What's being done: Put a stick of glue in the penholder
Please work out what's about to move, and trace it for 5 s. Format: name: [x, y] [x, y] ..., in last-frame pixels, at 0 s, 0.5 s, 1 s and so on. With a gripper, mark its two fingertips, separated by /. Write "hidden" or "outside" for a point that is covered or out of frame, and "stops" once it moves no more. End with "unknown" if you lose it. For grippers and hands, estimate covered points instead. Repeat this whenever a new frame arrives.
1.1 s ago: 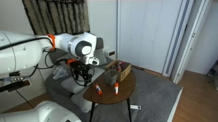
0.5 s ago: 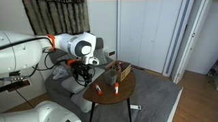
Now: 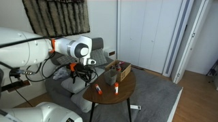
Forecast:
orange and white glue stick: [98, 89] [98, 89] [98, 89] [98, 89] [98, 89] [98, 89] [98, 89] [98, 89] [98, 85] [98, 77] [100, 71]
gripper: [86, 86]/[75, 83] [85, 84]/[74, 84] [86, 83]/[75, 83] [91, 80]/[81, 82] [94, 81]/[85, 83] [98, 83]/[88, 86] [100, 85]/[92, 88] [98, 86]/[95, 88] [99, 83]/[96, 84] [99, 74]/[96, 74] [101, 67]/[98, 68]

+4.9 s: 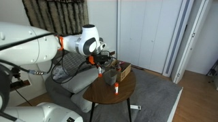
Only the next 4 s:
orange and white glue stick: [99, 71] [100, 70] [105, 70] [107, 72] [109, 75] [110, 79] stops
gripper: [101, 67]/[98, 68] [102, 67]/[99, 67] [108, 64]/[105, 65] [111, 66]/[108, 66] [113, 69]/[110, 69] [114, 70]/[109, 70] [118, 69]/[109, 68] [118, 66]/[109, 66] [114, 64]/[103, 65]

